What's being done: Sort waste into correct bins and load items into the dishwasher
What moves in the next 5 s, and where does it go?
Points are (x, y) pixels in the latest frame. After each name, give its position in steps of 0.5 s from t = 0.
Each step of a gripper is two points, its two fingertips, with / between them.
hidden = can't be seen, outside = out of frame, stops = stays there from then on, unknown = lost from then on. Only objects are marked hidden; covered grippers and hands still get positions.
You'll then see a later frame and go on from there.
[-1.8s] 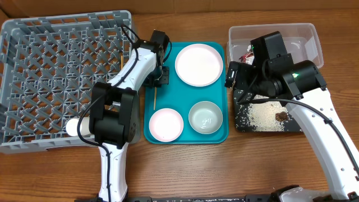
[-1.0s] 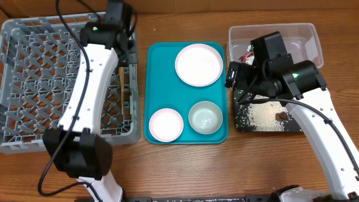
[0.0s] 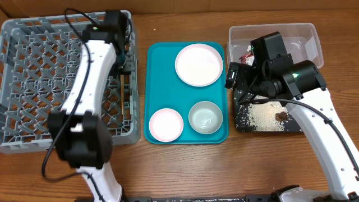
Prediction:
pale grey-green bowl: (205, 117) (205, 117) (205, 117) (205, 117) (205, 117) (156, 88) (78, 70) (83, 73) (87, 76) (96, 80) (104, 85)
robot's left gripper: (116, 71)/(125, 71) (142, 87)/(152, 87) (170, 101)/(181, 102) (184, 110)/(196, 112) (189, 113)/(189, 113) (128, 84)/(128, 84) (68, 75)/(68, 75) (67, 76)/(67, 76) (77, 76)/(77, 76) (89, 76)/(100, 79) (98, 71)/(125, 76)

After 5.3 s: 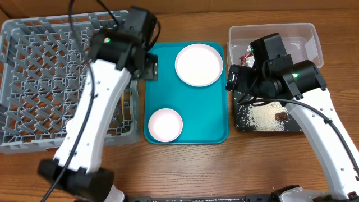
small pink bowl: (166, 125) (166, 125) (164, 125) (165, 123) (173, 118) (173, 118) (166, 109) (149, 88) (116, 84) (79, 84) (48, 84)
robot's left gripper: (120, 73)/(148, 74) (145, 115)/(165, 115) (150, 131)/(157, 130) (171, 115)/(180, 115) (172, 116)/(183, 116) (154, 116)/(167, 116) (161, 118)/(161, 118) (136, 88)/(136, 88) (53, 76)/(53, 76) (39, 82)/(39, 82) (41, 88)/(41, 88)

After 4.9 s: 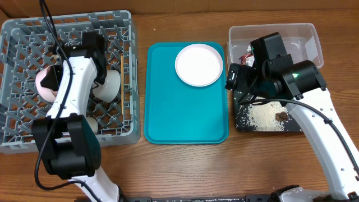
small pink bowl: (49, 84) (46, 83) (47, 83) (51, 81) (63, 81) (75, 86) hidden (76, 88) stops
pale pink plate: (199, 65) (199, 65) (199, 65) (199, 65) (199, 65) (199, 65) (199, 65) (199, 65) (197, 67) (195, 69) (168, 69)
robot's left gripper: (42, 86)/(42, 86) (41, 85)/(41, 85) (40, 84)/(40, 84) (46, 82)/(46, 82) (60, 80)/(66, 81) (71, 84)/(92, 84) (120, 67)/(139, 63) (166, 75)/(179, 71) (169, 82)/(180, 76) (170, 79)/(180, 75) (167, 90)/(167, 90)

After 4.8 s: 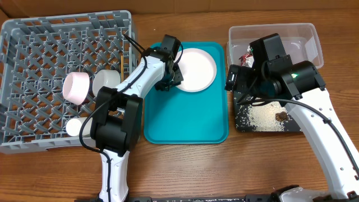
pale pink plate: (194, 70) (129, 67) (64, 63) (13, 62) (16, 70) (20, 78) (31, 79) (45, 78) (39, 78) stops
robot's left gripper: (167, 86)/(174, 84) (157, 79)/(157, 79) (55, 69)/(55, 69) outside outside (6, 80)/(6, 80) (16, 72)/(17, 73) (35, 60)/(41, 63) (39, 58)/(57, 63) (83, 61)/(117, 65) (83, 110)/(125, 116)
robot's right gripper: (228, 81)/(257, 88) (228, 81)/(257, 89) (228, 81)/(257, 88) (227, 80)/(256, 88) (227, 79)/(256, 87) (226, 77)/(255, 84) (226, 77)/(255, 85) (227, 77)/(255, 85) (227, 77)/(255, 85) (231, 71)/(262, 76) (261, 94)/(296, 93)

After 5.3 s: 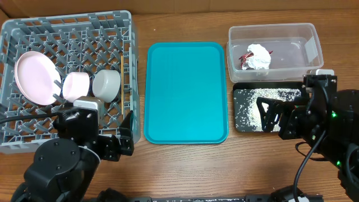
robot's left gripper: (91, 108)/(131, 114) (91, 125)/(130, 132) (91, 127)/(130, 134) (91, 127)/(130, 134) (91, 127)/(130, 134) (91, 127)/(130, 134) (78, 111)/(118, 112) (80, 103)/(118, 105) (82, 115)/(116, 112) (91, 119)/(122, 116) (92, 120)/(123, 118)
robot's right gripper: (259, 101)/(293, 101) (267, 88)/(304, 86) (273, 101)/(307, 101) (269, 110)/(300, 109) (265, 113)/(295, 112) stops

